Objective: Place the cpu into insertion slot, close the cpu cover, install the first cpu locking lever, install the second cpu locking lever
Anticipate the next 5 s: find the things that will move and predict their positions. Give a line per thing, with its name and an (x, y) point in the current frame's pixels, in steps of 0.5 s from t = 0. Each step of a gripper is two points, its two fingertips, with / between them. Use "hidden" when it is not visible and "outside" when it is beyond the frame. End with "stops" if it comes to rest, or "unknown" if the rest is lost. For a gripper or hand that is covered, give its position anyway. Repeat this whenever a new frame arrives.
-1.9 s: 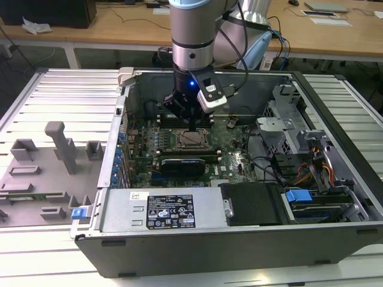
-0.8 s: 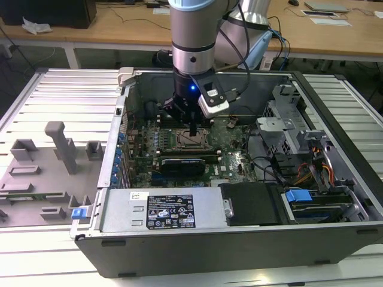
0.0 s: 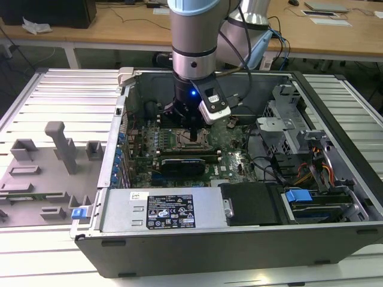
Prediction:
gripper: (194, 138)/(194, 138) (193, 140)/(192, 140) (188, 142)/(188, 142) (186, 144)/(186, 144) (185, 144)/(184, 144) (183, 145)/(182, 145) (180, 146)/(180, 146) (179, 145)/(179, 145) (177, 145)/(177, 145) stops

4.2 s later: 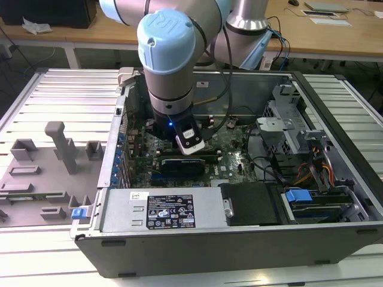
gripper: (177, 145)/(176, 145) (176, 145)/(176, 145) (176, 141)/(176, 141) (176, 134)/(176, 134) (176, 133)/(176, 133) (178, 134)/(177, 134) (179, 133)/(179, 133) (184, 134)/(184, 134) (186, 138)/(186, 138) (185, 140)/(185, 140) (181, 143)/(181, 142)

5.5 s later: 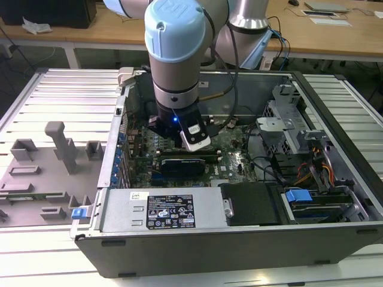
gripper: (179, 144)/(179, 144) (178, 146)/(178, 146) (177, 147)/(177, 147) (177, 147)/(176, 147) (176, 148)/(176, 148) (176, 147)/(176, 147) (176, 141)/(176, 141) (178, 141)/(178, 141) (188, 141)/(187, 141) (191, 140)/(191, 140) (192, 139)/(192, 139)

